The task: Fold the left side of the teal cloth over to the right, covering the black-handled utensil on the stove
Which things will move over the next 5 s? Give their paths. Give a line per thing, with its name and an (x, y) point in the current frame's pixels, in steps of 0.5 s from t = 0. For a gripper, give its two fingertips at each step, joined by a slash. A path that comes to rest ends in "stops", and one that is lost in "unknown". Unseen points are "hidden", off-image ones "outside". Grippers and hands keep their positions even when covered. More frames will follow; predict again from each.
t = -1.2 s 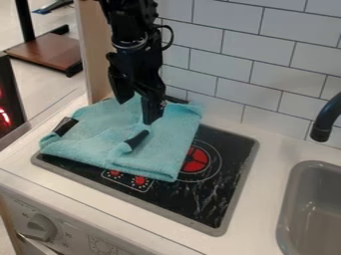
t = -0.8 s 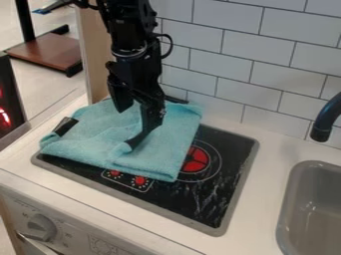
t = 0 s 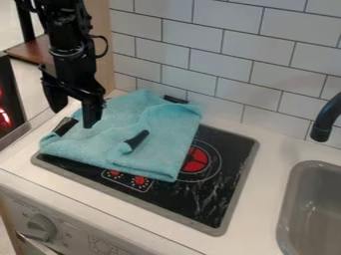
teal cloth: (128, 134) (128, 134) (128, 134) (126, 134) (123, 134) (125, 133) (136, 132) (144, 135) (151, 140) stops
black robot gripper: (56, 112)/(88, 128) (39, 121)/(74, 133) (35, 129)/(71, 138) (40, 134)/(66, 140) (52, 138)/(60, 139) (61, 133)/(67, 134) (87, 116)/(93, 117) (116, 120)/(122, 121) (148, 138)/(153, 139) (141, 141)/(155, 148) (135, 144)/(157, 157)

